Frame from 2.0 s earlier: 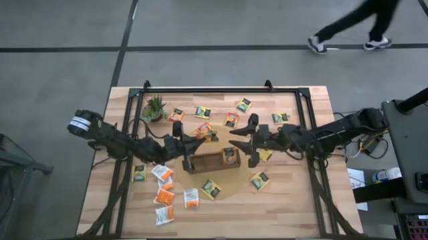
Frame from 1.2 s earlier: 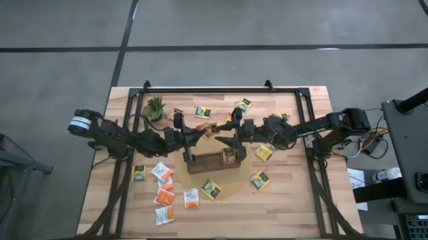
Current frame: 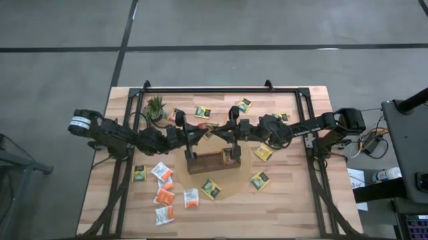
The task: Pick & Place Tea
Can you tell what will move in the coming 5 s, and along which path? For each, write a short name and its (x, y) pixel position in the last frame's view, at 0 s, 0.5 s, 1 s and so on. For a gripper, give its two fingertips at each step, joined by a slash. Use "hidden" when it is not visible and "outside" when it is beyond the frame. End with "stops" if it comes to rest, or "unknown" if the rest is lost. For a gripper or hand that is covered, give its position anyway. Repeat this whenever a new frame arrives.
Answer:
orange tea packet: (211, 129) (215, 127) (219, 136) (224, 147) (229, 158) (227, 157) (227, 154) (227, 153) stops
robot's left gripper: (205, 123)/(206, 125) (201, 114)/(204, 122) (196, 112)/(200, 119) (194, 111)/(198, 119) (194, 111)/(198, 119) (194, 111)/(198, 119) (194, 111)/(198, 119) (194, 111)/(198, 119) (194, 111)/(198, 119) (191, 110)/(195, 118) (180, 111)/(183, 119)
robot's right gripper: (211, 132)/(211, 131) (217, 127)/(217, 127) (234, 137)/(234, 136) (236, 151)/(236, 151) (232, 157)/(232, 157) (231, 153)/(231, 153) (232, 152)/(231, 152) (231, 153)/(230, 149) (232, 152)/(231, 145) (233, 148)/(232, 141) (235, 145)/(234, 139)

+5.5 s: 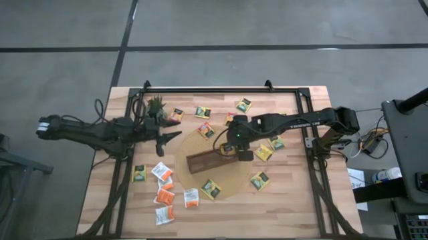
robot's left gripper: (177, 121)/(179, 129) (175, 117)/(178, 124) (176, 127)/(177, 135) (169, 125)/(170, 132) (163, 126)/(164, 133) (167, 131)/(168, 137) stops
robot's right gripper: (234, 144)/(233, 139) (232, 142)/(232, 137) (232, 141)/(231, 138) (231, 140)/(231, 137) (234, 133)/(234, 131) (248, 119)/(248, 117) (247, 116)/(248, 113) (242, 124)/(242, 114) (236, 130)/(234, 121) (234, 130)/(233, 122) (233, 123)/(233, 122)

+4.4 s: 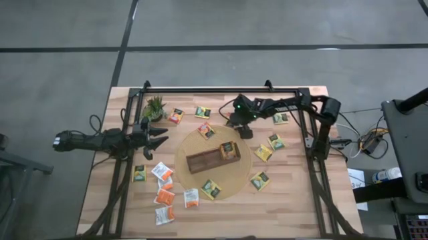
orange tea packet: (231, 120) (231, 120) (231, 117) (233, 115) (235, 123) (234, 139) (231, 147) (229, 151) stops
robot's right gripper: (234, 130)/(233, 121) (234, 124)/(233, 123) (234, 119)/(234, 119) (235, 115)/(235, 115) (236, 123)/(236, 123) (236, 139)/(236, 139) (231, 147)/(231, 147) (228, 150)/(228, 150) (226, 153)/(226, 153) (229, 145)/(229, 145) (225, 144)/(225, 144)

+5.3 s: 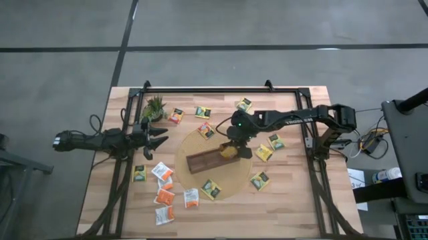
robot's right gripper: (229, 146)/(229, 146) (236, 143)/(236, 143) (233, 144)/(233, 144) (237, 143)/(237, 143) (236, 143)/(236, 143) (236, 145)/(235, 141) (234, 144)/(233, 136) (228, 136)/(228, 131) (224, 128)/(223, 124) (222, 122)/(223, 119) (218, 117)/(219, 114)

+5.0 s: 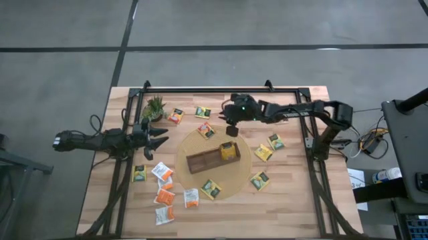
robot's right gripper: (218, 117)/(219, 114) (217, 111)/(218, 106) (210, 117)/(212, 111) (210, 120)/(213, 115) (208, 126)/(210, 120) (208, 123)/(209, 117) (211, 121)/(212, 116) (213, 113)/(215, 107) (212, 109)/(210, 108) (217, 113)/(218, 109) (216, 118)/(216, 115)

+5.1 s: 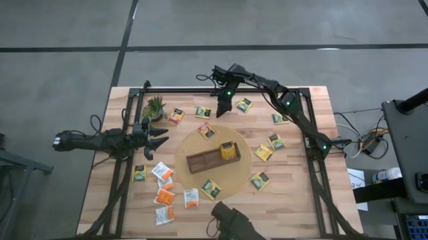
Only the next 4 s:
robot's right gripper: (217, 118)/(217, 115) (218, 118)/(217, 114) (217, 118)/(213, 113) (216, 120)/(209, 115) (206, 125)/(204, 116) (207, 128)/(209, 121) (207, 133)/(208, 125) (210, 133)/(210, 126) (210, 129)/(210, 129)

